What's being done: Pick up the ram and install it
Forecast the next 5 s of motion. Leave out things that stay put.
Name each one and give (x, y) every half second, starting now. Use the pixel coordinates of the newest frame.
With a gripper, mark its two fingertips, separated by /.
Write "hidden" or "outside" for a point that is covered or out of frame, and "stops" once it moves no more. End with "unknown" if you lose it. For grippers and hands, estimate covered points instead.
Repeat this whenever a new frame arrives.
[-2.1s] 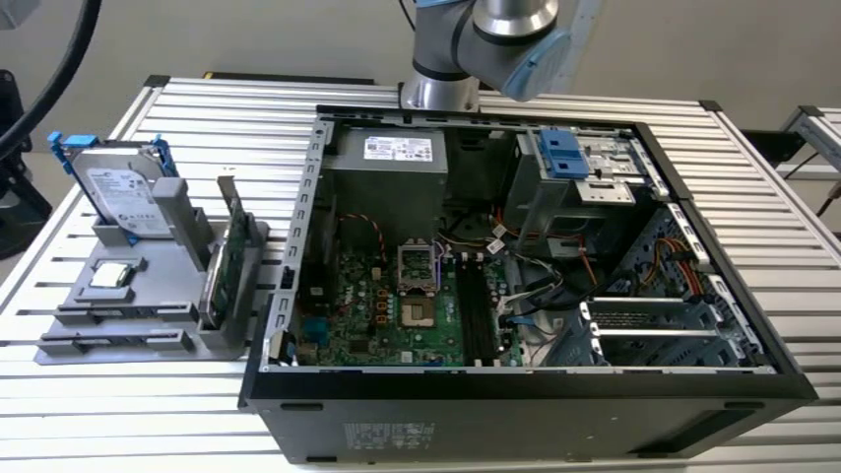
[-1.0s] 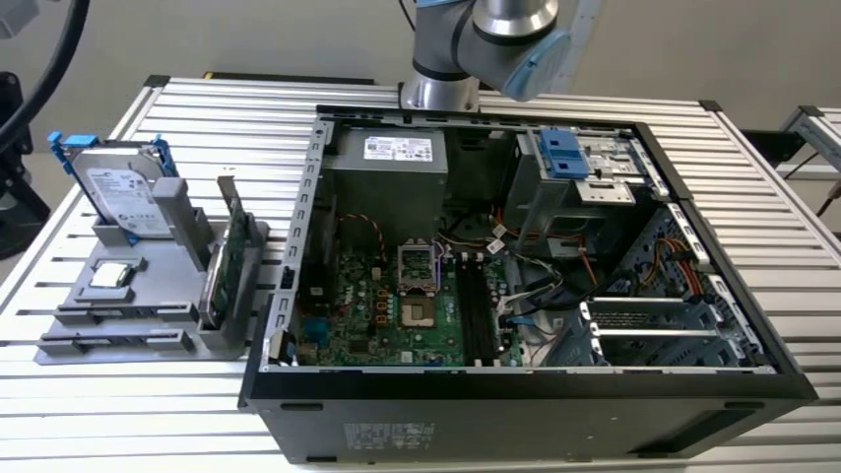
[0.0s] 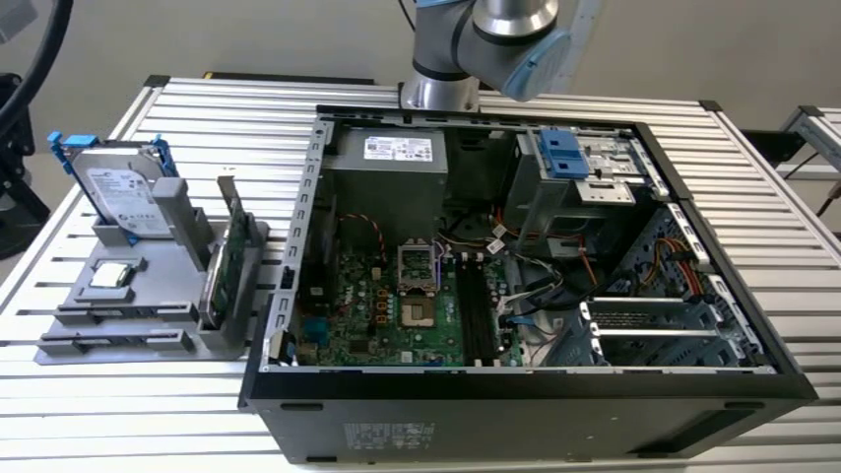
gripper: (33, 223)/(33, 223) (33, 223)/(33, 223) outside/(49, 174) outside/(49, 174) outside/(51, 177) outside/(53, 180) outside/(55, 182) (0, 266)/(57, 185) (2, 268)/(59, 187) stops

